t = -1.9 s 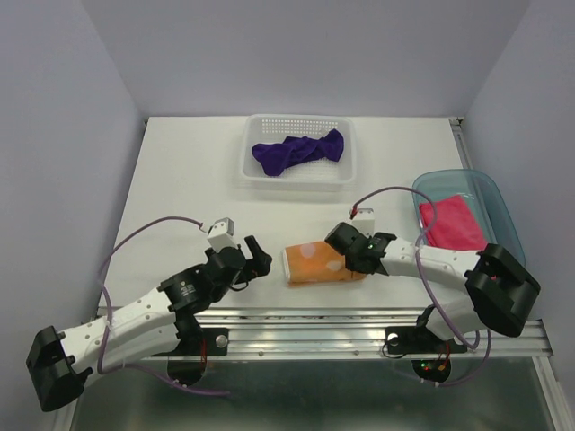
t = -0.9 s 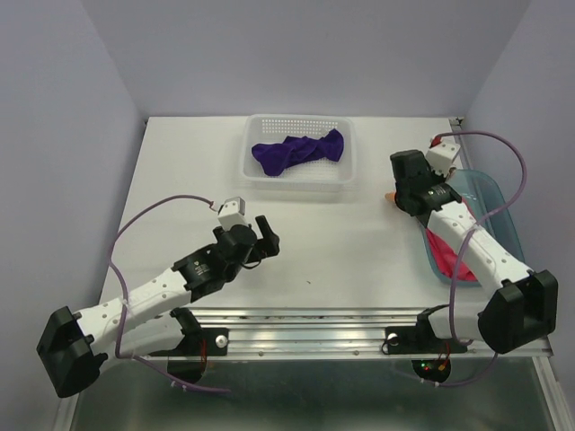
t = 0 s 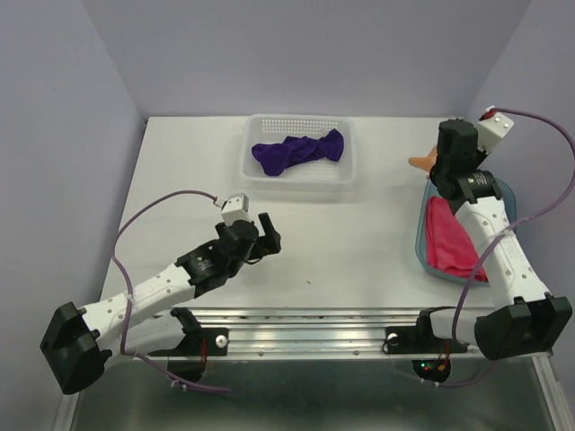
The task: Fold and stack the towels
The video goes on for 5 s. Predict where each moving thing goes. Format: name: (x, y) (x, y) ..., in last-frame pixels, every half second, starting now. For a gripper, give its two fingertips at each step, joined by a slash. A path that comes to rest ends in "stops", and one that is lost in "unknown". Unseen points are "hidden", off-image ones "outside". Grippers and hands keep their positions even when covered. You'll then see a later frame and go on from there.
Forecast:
orange dotted towel: (446, 167) (457, 184) (456, 208) hidden hidden hidden (456, 226) stops
robot's left gripper: (250, 240)/(278, 235) (255, 240)/(283, 236) (260, 242)/(288, 240) (261, 242)/(289, 240) (260, 240)/(288, 238) (262, 239)/(289, 238) (263, 240)/(290, 238) (263, 240)/(291, 238) (257, 235)/(285, 232) (264, 161)/(294, 158) (269, 154)/(296, 152)
robot's right gripper: (464, 156)/(466, 158) (476, 186)/(478, 188) (472, 214)/(473, 216) (476, 187)/(477, 190) (476, 177)/(477, 180) (464, 215)/(465, 218) (455, 223)/(461, 248) (467, 213)/(477, 246) (423, 193)/(445, 217) (380, 194)/(404, 205) (381, 198)/(405, 209)

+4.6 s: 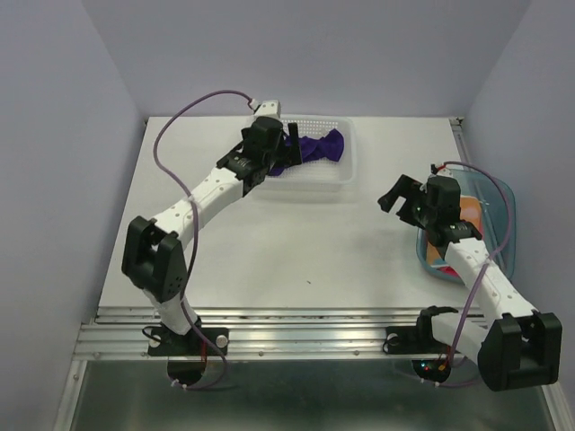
purple towel: (297, 152) (301, 152) (300, 137) (310, 172) (319, 234) (318, 253) (318, 253) (318, 253) (318, 252) (316, 247) (306, 236)
robot's left gripper: (267, 153)/(297, 151) (268, 157)/(294, 156) (284, 143)/(284, 143) (319, 122)/(319, 122) (253, 224)/(281, 220) (251, 242)/(277, 236) (290, 257)/(315, 258) (306, 293)/(330, 296) (313, 297)/(333, 301) (318, 292)/(318, 292) (298, 235)/(298, 235)
robot's right gripper: (380, 199)/(404, 210) (382, 198)/(406, 209) (384, 197)/(408, 209) (386, 196)/(409, 206) (380, 202)/(405, 212) (341, 235)/(369, 236) (342, 254)/(370, 256) (351, 254)/(378, 259) (352, 254)/(380, 260) (353, 254)/(380, 259) (335, 267)/(360, 264)

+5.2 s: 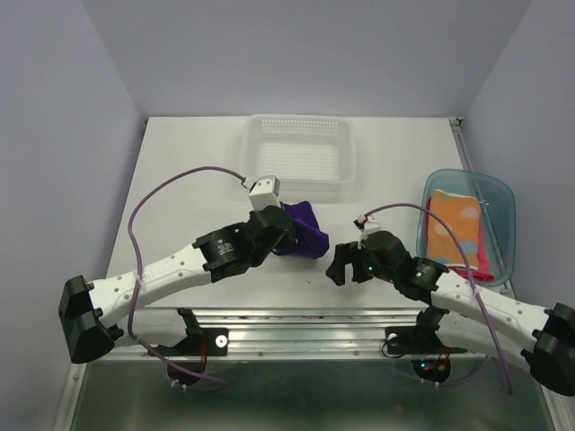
purple towel: (299, 231) (299, 231) (298, 228) (298, 229) (294, 222) (286, 219) (279, 249) (282, 257) (282, 257) (282, 255) (284, 243)
robot's left gripper: (293, 226)/(293, 226) (295, 225)/(295, 225) (292, 220)/(292, 220) (289, 218)/(289, 218) (272, 203)/(272, 203) (257, 174)/(257, 174) (255, 205)/(255, 205) (252, 227)/(252, 227) (254, 227)/(254, 227) (253, 226)/(253, 226) (251, 178)/(251, 178)
robot's right gripper: (326, 272)/(350, 265) (311, 266)/(335, 258) (304, 256)/(319, 250) (310, 247)/(312, 246) (309, 227)/(309, 227) (308, 200)/(308, 200) (316, 241)/(316, 241) (311, 252)/(324, 246) (320, 261)/(334, 255) (320, 253)/(324, 251) (318, 205)/(318, 205)

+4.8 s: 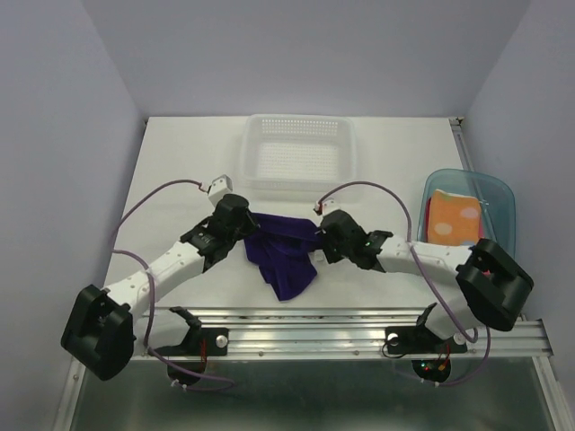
purple towel: (282, 252) (286, 232) (291, 211) (296, 206) (266, 241) (265, 224) (266, 224) (264, 237) (262, 237) (261, 239) (260, 247)
robot's left gripper: (253, 218)/(253, 218) (227, 115)/(227, 115) (220, 96)/(220, 96) (228, 143)/(228, 143) (248, 145)/(248, 145) (236, 143)/(236, 143) (234, 143)/(234, 143) (231, 182)/(231, 182) (227, 189)/(227, 189) (227, 176)/(227, 176) (222, 213)/(222, 213)
robot's right gripper: (324, 248)/(324, 248) (324, 132)/(324, 132) (319, 104)/(319, 104) (356, 160)/(356, 160) (322, 148)/(322, 148) (324, 142)/(324, 142) (314, 144)/(314, 144) (303, 205)/(303, 205) (315, 197)/(315, 197) (315, 185)/(315, 185) (307, 234)/(307, 234)

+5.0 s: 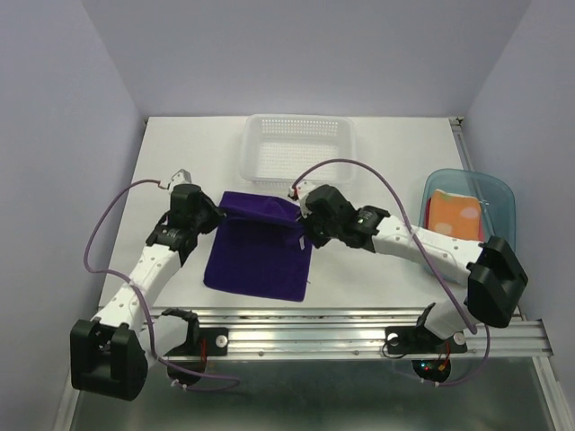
robot's left gripper: (222, 213)/(222, 213) (211, 241)/(211, 241) (214, 246)/(214, 246) (215, 247)/(215, 247) (212, 251)/(212, 251) (204, 261)/(218, 239) (201, 247)/(221, 225) (213, 206)/(237, 193) (215, 208)/(233, 199) (225, 204)/(232, 201) (230, 202)/(230, 202)
robot's right gripper: (307, 234)/(307, 234) (297, 261)/(297, 261) (300, 236)/(300, 236) (312, 260)/(312, 260) (301, 268)/(301, 268) (298, 279)/(303, 272) (294, 286)/(310, 267) (308, 228)/(332, 227) (308, 219)/(328, 221) (306, 215)/(324, 217) (307, 218)/(321, 219)

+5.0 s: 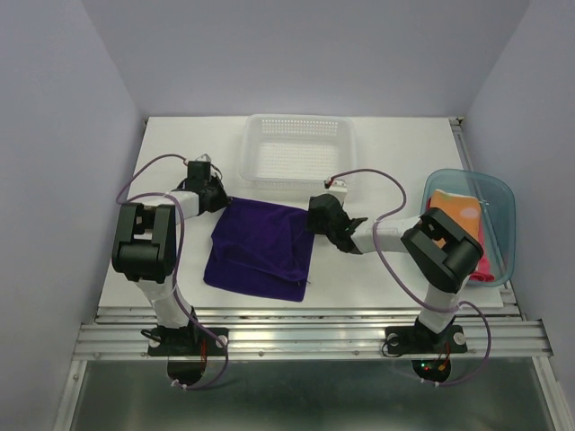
purple towel: (261, 250) (261, 249) (265, 233) (262, 217) (261, 220) (266, 230) (270, 237) (270, 237) (270, 247) (269, 254) (270, 256)
robot's left gripper: (230, 202)/(230, 202) (230, 202)/(230, 202) (228, 193)/(228, 193) (208, 176)/(208, 176) (196, 196)/(196, 196) (218, 219)/(218, 219) (222, 193)/(222, 193) (222, 194)/(222, 194) (217, 215)/(217, 215) (212, 232)/(212, 232) (215, 249)/(215, 249)
robot's right gripper: (307, 218)/(321, 219) (314, 219)/(315, 219) (314, 200)/(314, 200) (307, 193)/(307, 193) (315, 205)/(315, 205) (308, 216)/(308, 216) (317, 200)/(317, 200) (316, 202)/(316, 202) (317, 227)/(317, 227) (314, 250)/(314, 250) (311, 257)/(311, 257)

